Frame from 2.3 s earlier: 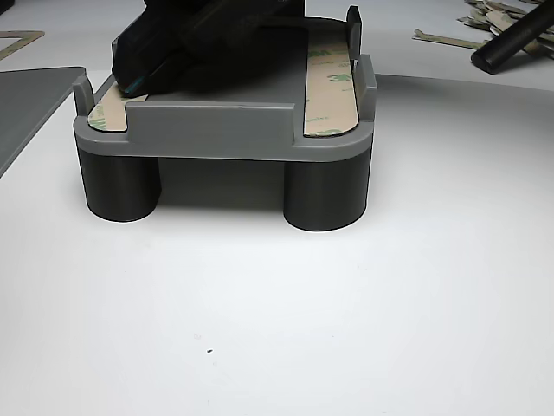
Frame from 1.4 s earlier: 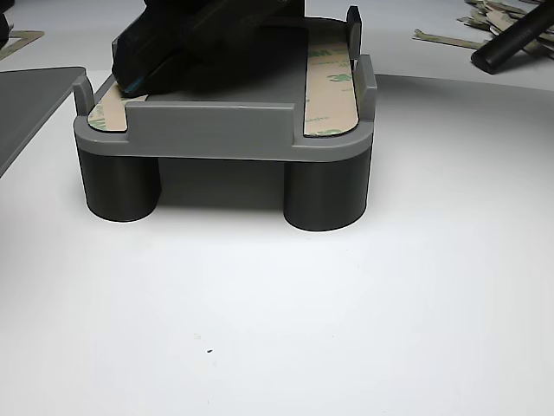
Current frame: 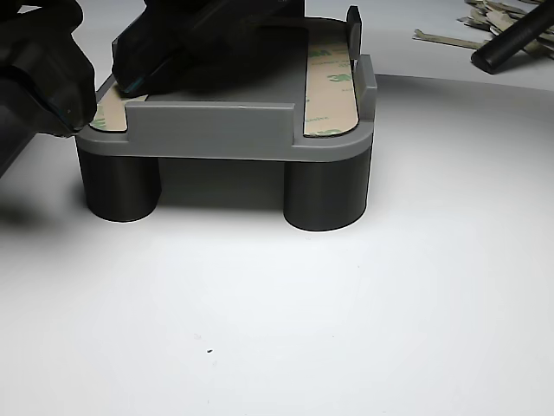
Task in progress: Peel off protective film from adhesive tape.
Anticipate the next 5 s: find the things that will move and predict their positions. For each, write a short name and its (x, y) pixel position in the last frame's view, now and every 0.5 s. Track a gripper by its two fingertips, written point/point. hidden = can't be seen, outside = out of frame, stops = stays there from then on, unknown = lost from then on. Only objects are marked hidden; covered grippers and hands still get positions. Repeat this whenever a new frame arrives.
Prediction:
left gripper: (74, 134)/(80, 130) (79, 138)/(85, 134) (85, 141)/(91, 138) (86, 146)/(91, 142) (86, 149)/(91, 146) (86, 153)/(91, 150) (86, 156)/(91, 152) stops

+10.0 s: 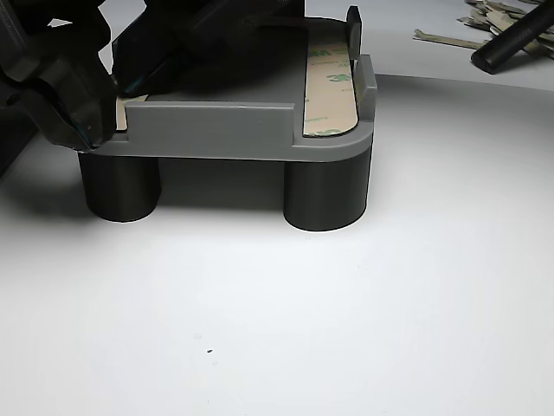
left gripper: (90, 151)/(95, 147) (86, 154)/(92, 151) (83, 157)/(88, 154) (81, 157)/(86, 154) (82, 154)/(87, 150) (85, 150)/(90, 146) (87, 147)/(93, 143) (87, 148)/(93, 144) (87, 149)/(92, 146) stops

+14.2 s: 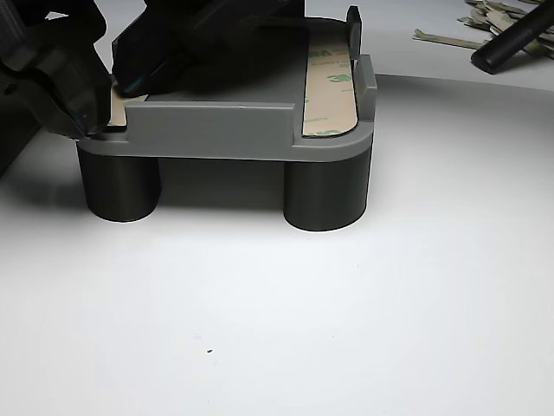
left gripper: (85, 138)/(90, 134) (90, 136)/(95, 133) (94, 135)/(99, 131) (96, 134)/(101, 131) (97, 134)/(103, 131) (98, 134)/(103, 130) (97, 132)/(102, 129) (95, 131)/(101, 127) (93, 129)/(98, 125) stops

